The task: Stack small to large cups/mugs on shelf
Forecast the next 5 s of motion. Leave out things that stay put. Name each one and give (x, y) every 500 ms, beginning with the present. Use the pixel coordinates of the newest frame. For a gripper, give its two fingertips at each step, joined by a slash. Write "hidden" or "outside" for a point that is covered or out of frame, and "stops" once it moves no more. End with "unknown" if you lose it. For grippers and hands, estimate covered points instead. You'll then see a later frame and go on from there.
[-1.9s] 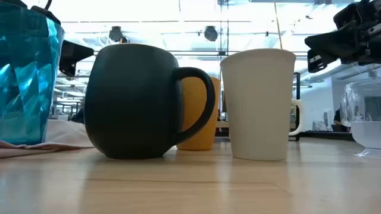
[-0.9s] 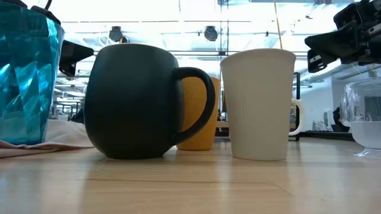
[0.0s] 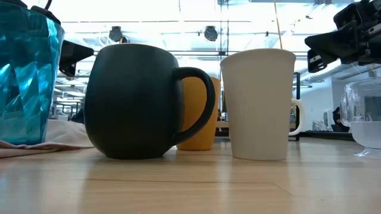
robot's left gripper: (92, 52)/(92, 52) (92, 52)/(92, 52) (92, 52)/(92, 52) (92, 52)/(92, 52) (92, 52)/(92, 52) (92, 52)/(92, 52) (92, 52)/(92, 52) (93, 48)/(93, 48) (94, 27)/(94, 27) outside outside
robot's right gripper: (306, 49)/(306, 49) (306, 49)/(306, 49) (306, 49)/(306, 49) (306, 49)/(306, 49) (306, 49)/(306, 49) (306, 48)/(306, 48) (306, 48)/(306, 48) (305, 35)/(305, 35) (300, 8)/(298, 10) outside outside/(260, 3)

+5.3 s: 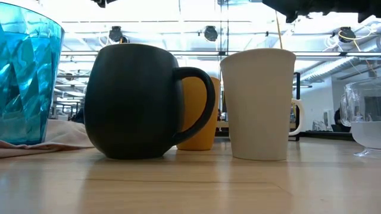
robot's right gripper: outside/(261, 1) outside/(261, 4) (269, 11)/(265, 21) outside (351, 5)/(337, 33) (364, 22)/(351, 47) outside outside/(380, 41) (375, 45)/(359, 62) (379, 67)/(363, 84) outside/(367, 95)

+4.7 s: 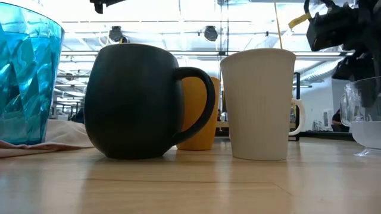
clear glass mug: (370, 118) (370, 118) (370, 118) (347, 81) (318, 36) (295, 0) hidden hidden hidden (242, 2) (244, 0)
robot's right gripper: outside/(367, 95) outside/(366, 95) (379, 84)/(370, 92) outside (343, 53)/(343, 54) outside outside outside (252, 4)/(252, 4) (253, 0)/(253, 0) outside

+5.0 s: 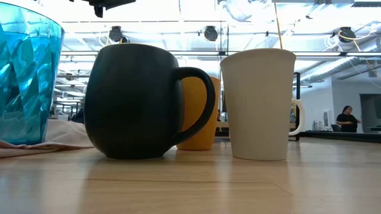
clear glass mug: (244, 0) (245, 0) (252, 4) (254, 10) (248, 24) (241, 37) hidden hidden hidden hidden hidden
robot's left gripper: outside outside (136, 1)/outside (136, 2)/(136, 2) (135, 5)/(136, 4) (135, 8)/(135, 7) stops
robot's right gripper: outside outside outside (258, 13)/(258, 13) (252, 29)/(252, 29) (240, 46)/(240, 46) (238, 66)/(238, 66) (237, 75)/(237, 75) (240, 89)/(240, 89) (236, 89)/(236, 89) (238, 97)/(238, 97)

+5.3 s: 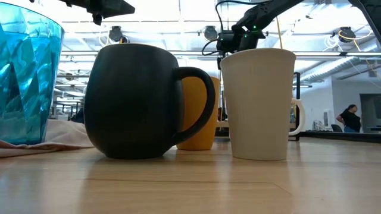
robot's right gripper: (237, 97)/(237, 97) (235, 96)/(235, 96) (236, 96)/(236, 96) (239, 100)/(239, 100) (238, 100)/(238, 100) (237, 91)/(237, 91) (235, 27)/(235, 30) outside outside (278, 4)/(272, 13) (270, 6)/(264, 15)

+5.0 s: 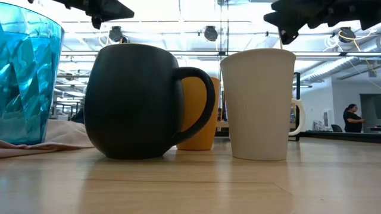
robot's right gripper: (270, 6)/(264, 15) (260, 4)/(254, 12) (256, 5)/(256, 6) (261, 5)/(258, 9) (256, 32)/(250, 41) (261, 68)/(254, 73) (258, 92)/(252, 95) (256, 91)/(250, 95) (257, 100)/(251, 103) (254, 103)/(249, 105) (251, 104)/(251, 104)

